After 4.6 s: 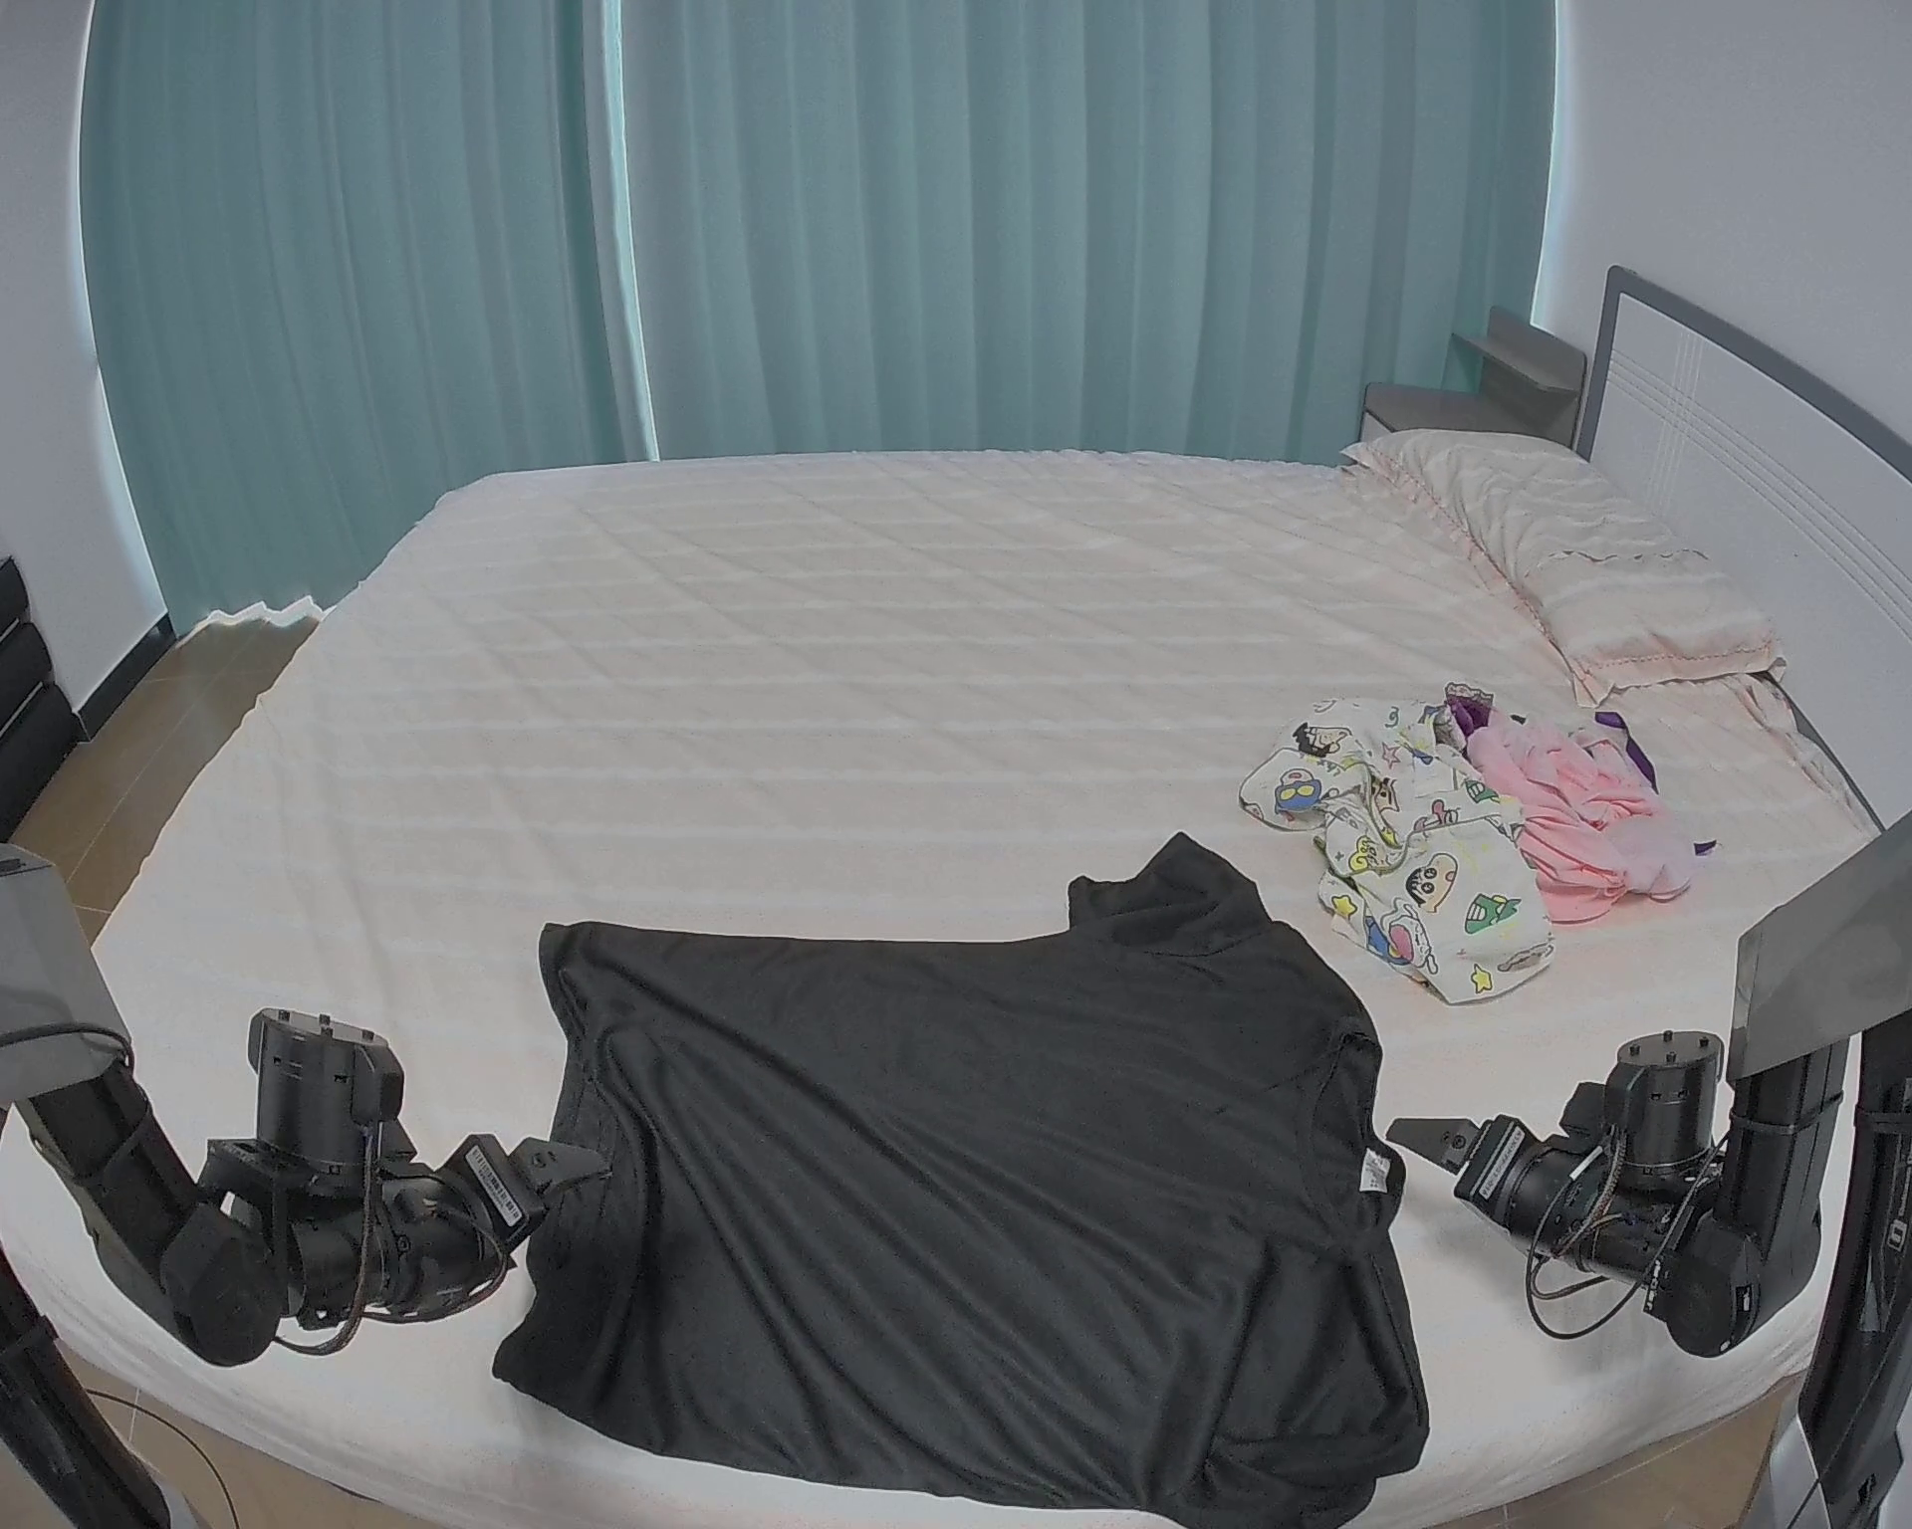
black T-shirt: (971, 1183) (978, 1154) (986, 1125) (983, 1117) (972, 1121) (962, 1126) (973, 1130) stops
robot's left gripper: (508, 1255)/(599, 1168) (514, 1302)/(610, 1224) (523, 1279)/(620, 1206) (518, 1304)/(618, 1235) (529, 1296)/(536, 1293) (481, 1343)/(488, 1342) (478, 1349)/(486, 1347) (475, 1371)/(484, 1370) (395, 1344)/(524, 1325) (438, 1355)/(561, 1331) (457, 1362)/(575, 1330)
robot's right gripper: (1396, 1127)/(1467, 1189) (1379, 1141)/(1454, 1200) (1368, 1148)/(1444, 1205) (1368, 1149)/(1444, 1206) (1347, 1206)/(1433, 1247) (1308, 1193)/(1400, 1218) (1429, 1259)/(1436, 1258) (1441, 1273)/(1489, 1272) (1394, 1263)/(1499, 1267) (1356, 1309)/(1457, 1312) (1344, 1306)/(1443, 1312)

